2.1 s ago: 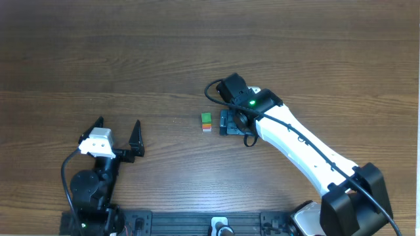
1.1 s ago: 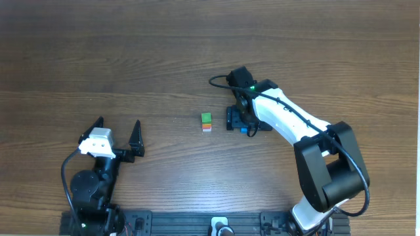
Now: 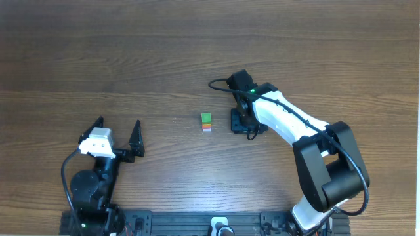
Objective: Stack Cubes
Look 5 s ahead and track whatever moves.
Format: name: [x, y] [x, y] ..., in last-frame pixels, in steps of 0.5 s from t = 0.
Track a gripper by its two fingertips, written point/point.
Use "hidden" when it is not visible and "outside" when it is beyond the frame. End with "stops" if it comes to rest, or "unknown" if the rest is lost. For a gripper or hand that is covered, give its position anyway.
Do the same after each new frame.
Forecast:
robot's right gripper: [239, 128]/[250, 128] [243, 128]/[246, 128] [244, 119]/[248, 119] [218, 112]/[223, 111] [207, 114]/[211, 113] [206, 116]/[210, 115] stops

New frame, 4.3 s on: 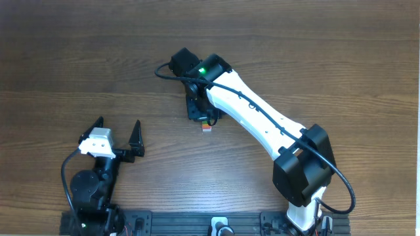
robot's right gripper: [205, 116]/[210, 115] [205, 116]/[209, 116] [204, 116]/[208, 116] [204, 116]/[208, 116] [204, 116]/[208, 116] [204, 116]/[208, 116] [204, 116]/[208, 116] [201, 117]/[212, 115] [188, 111]/[219, 107] [256, 61]/[288, 65] [300, 84]/[339, 88]

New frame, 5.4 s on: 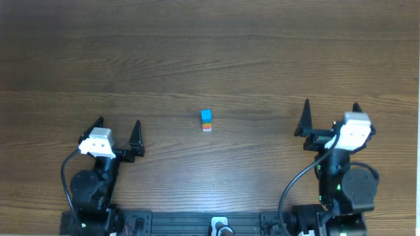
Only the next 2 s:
robot's right gripper: [309, 101]/[353, 104] [301, 114]/[343, 116] [292, 117]/[330, 118] [287, 121]/[323, 122] [287, 121]/[323, 122]

